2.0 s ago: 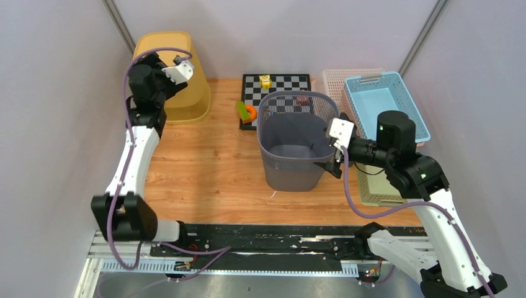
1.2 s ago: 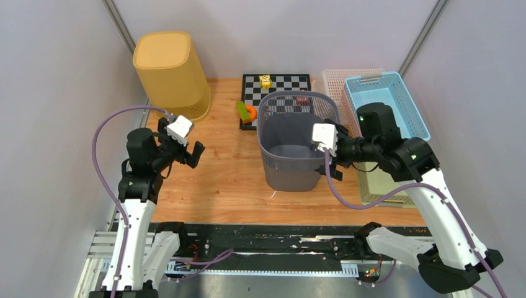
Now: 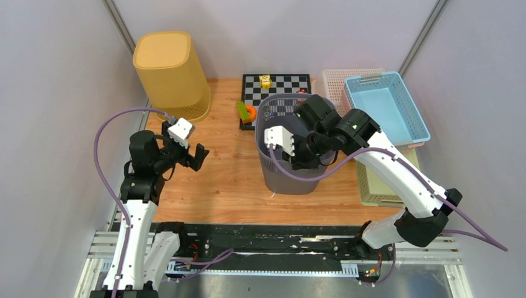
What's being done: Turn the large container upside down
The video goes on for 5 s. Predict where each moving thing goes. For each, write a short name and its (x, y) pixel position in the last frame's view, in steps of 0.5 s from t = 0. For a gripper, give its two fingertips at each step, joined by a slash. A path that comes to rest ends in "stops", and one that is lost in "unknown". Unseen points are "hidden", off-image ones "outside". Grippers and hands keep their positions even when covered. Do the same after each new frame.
gray mesh bin: (293, 144) (287, 154) (282, 151) (275, 150) (271, 154) (266, 162) (265, 169) stops
robot's left gripper: (187, 135)/(209, 150) (188, 135)/(209, 150) (188, 135)/(209, 150) (188, 135)/(209, 150) (192, 140)/(210, 158) (193, 145)/(209, 165) (193, 148)/(211, 165) (192, 148)/(212, 162) (192, 145)/(213, 154) (209, 163)/(223, 165) (218, 167)/(228, 167)
robot's right gripper: (293, 168)/(293, 168) (283, 163)/(283, 162) (275, 140)/(275, 139) (277, 124)/(278, 124) (285, 125)/(285, 125) (288, 134)/(290, 133) (292, 144)/(298, 141) (292, 148)/(305, 138) (298, 141)/(314, 128) (304, 140)/(320, 126) (301, 142)/(314, 129)

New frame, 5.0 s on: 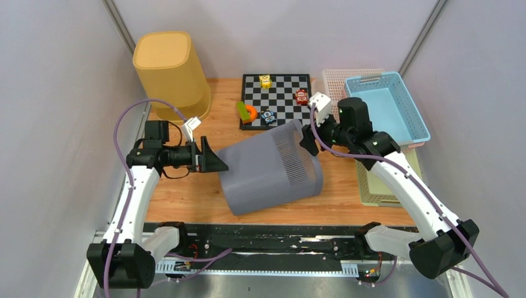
gray mesh bin: (269, 169) (270, 166) (269, 163) (261, 159) (252, 156) (245, 156) (242, 155) (250, 156) (254, 159) (242, 162) (233, 163)
robot's left gripper: (218, 167)/(228, 166) (222, 160)/(229, 157) (222, 153)/(228, 147) (219, 137)/(224, 133) (217, 126)/(221, 128) (217, 123)/(221, 124) (216, 120)/(222, 123) (231, 123)/(238, 130) (235, 128)/(245, 135) (201, 110)/(223, 122) (191, 127)/(211, 152)
robot's right gripper: (301, 143)/(313, 131) (301, 146)/(309, 138) (303, 135)/(309, 131) (303, 135)/(309, 132) (298, 142)/(303, 140) (294, 146)/(298, 145) (293, 148)/(297, 146) (293, 152)/(298, 151) (291, 157)/(295, 155) (279, 167)/(283, 163) (274, 175)/(276, 165)

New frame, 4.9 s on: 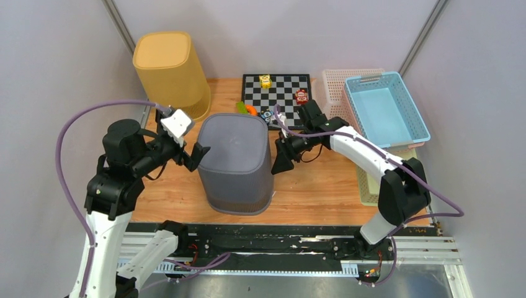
gray mesh bin: (235, 163) (223, 159) (206, 155) (189, 154) (185, 149) (182, 141) (180, 134) (180, 134) (180, 134) (178, 134) (171, 129)
robot's left gripper: (189, 123)/(211, 146) (200, 136)/(213, 166) (184, 135)/(199, 166) (167, 141)/(182, 170) (170, 139)/(183, 167) (159, 131)/(171, 152) (140, 126)/(154, 145) (143, 115)/(163, 141) (176, 101)/(200, 123) (181, 97)/(205, 114) (170, 96)/(195, 108)
robot's right gripper: (272, 172)/(274, 166) (276, 183)/(276, 167) (238, 170)/(239, 157) (224, 167)/(228, 155) (260, 158)/(264, 144) (266, 163)/(269, 149) (267, 165)/(271, 150) (261, 156)/(265, 143) (268, 148)/(274, 133) stops

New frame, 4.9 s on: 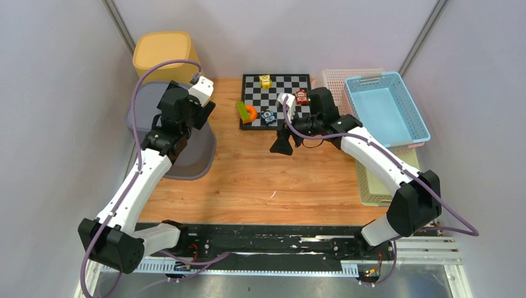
gray mesh bin: (172, 130) (167, 125) (163, 123) stops
light blue basket: (385, 111) (385, 111) (385, 111) (385, 111) (385, 111) (386, 111) (386, 111) (388, 109) (391, 105) (395, 94) (379, 84)
robot's left gripper: (170, 97)/(196, 110) (165, 89)/(190, 102) (164, 86)/(190, 101) (152, 98)/(180, 111) (147, 101)/(175, 114) (153, 100)/(181, 115) (188, 115)/(211, 136) (194, 120)/(214, 142) (194, 121)/(215, 143) (195, 122)/(215, 144) (198, 122)/(218, 144)
robot's right gripper: (270, 150)/(277, 135) (271, 150)/(277, 136) (270, 150)/(277, 135) (294, 123)/(308, 105) (335, 119)/(355, 104) (347, 121)/(366, 111) (350, 118)/(362, 114) (358, 114)/(359, 114) (364, 109)/(365, 109) (372, 99)/(372, 99) (356, 85)/(357, 85)

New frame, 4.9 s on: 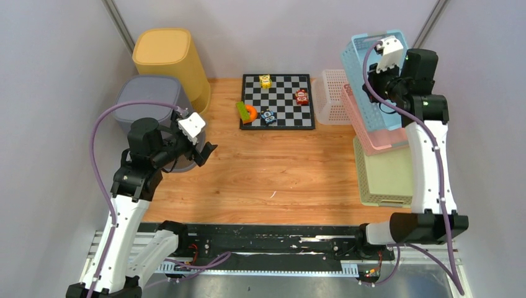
light blue basket: (384, 82) (346, 104) (309, 126) (271, 148) (274, 152) (285, 150) (291, 149) (293, 148) (292, 150) (293, 153) (292, 157)
robot's left gripper: (198, 122)/(217, 144) (204, 121)/(222, 143) (218, 133)/(232, 154) (224, 141)/(235, 162) (226, 141)/(237, 161) (229, 140)/(239, 160) (231, 141)/(241, 160) (234, 141)/(246, 158) (239, 143)/(250, 158) stops
robot's right gripper: (363, 86)/(364, 86) (309, 104)/(309, 104) (282, 129)/(282, 129) (273, 138)/(273, 138) (273, 140)/(273, 140) (287, 136)/(287, 136) (297, 134)/(297, 135) (305, 132)/(306, 133) (307, 133)/(307, 134) (311, 137)/(311, 137) (315, 141)/(316, 141)

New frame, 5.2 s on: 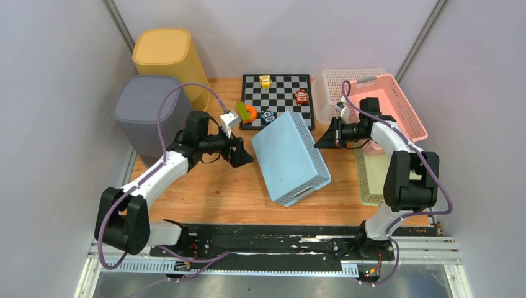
light blue basket: (291, 159) (290, 162) (297, 165) (297, 165) (303, 166) (310, 167) (318, 169) (319, 168) stops
robot's left gripper: (243, 145)/(254, 159) (246, 149)/(257, 162) (252, 152)/(263, 164) (264, 147)/(276, 158) (274, 152)/(286, 164) (290, 152)/(305, 162) (293, 152)/(310, 161) (276, 132)/(292, 141) (235, 131)/(249, 144) (233, 136)/(245, 151) (234, 136)/(246, 151)
robot's right gripper: (315, 146)/(316, 146) (317, 152)/(318, 152) (321, 154)/(323, 154) (329, 142)/(334, 141) (332, 142)/(338, 139) (336, 139)/(343, 136) (334, 143)/(343, 138) (317, 185)/(323, 166) (308, 197)/(309, 177) (318, 195)/(319, 176) (332, 197)/(332, 179)

